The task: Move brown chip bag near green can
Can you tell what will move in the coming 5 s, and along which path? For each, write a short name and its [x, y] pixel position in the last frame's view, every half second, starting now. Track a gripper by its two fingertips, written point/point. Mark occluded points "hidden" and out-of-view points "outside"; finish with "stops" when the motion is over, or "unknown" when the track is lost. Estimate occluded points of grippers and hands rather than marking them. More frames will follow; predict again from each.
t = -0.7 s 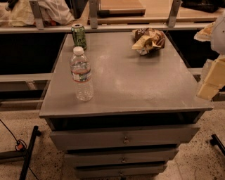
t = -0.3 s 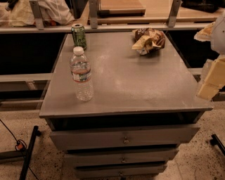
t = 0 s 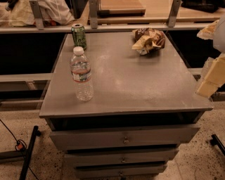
brown chip bag: [149, 41] [149, 41] [149, 41] [149, 41] [149, 41] [149, 41] [149, 41] [142, 40] [131, 40] [121, 40] [112, 37]
robot gripper: [199, 96]/[198, 36] [195, 73]/[207, 16] [187, 48]/[202, 23] [173, 40]/[180, 27] [162, 41]/[167, 33] [152, 47]/[158, 37] [142, 50]/[148, 39] [137, 46]/[143, 37] [130, 41]/[134, 34] [121, 36]/[124, 30] [112, 32]/[115, 26]

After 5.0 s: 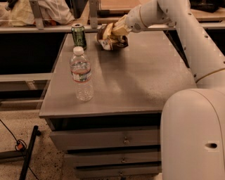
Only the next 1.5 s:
brown chip bag: [112, 37] [110, 39] [107, 42] [105, 44]
robot gripper: [112, 32]/[115, 26] [110, 34]/[111, 26] [107, 36]/[107, 26] [105, 38]/[105, 26]

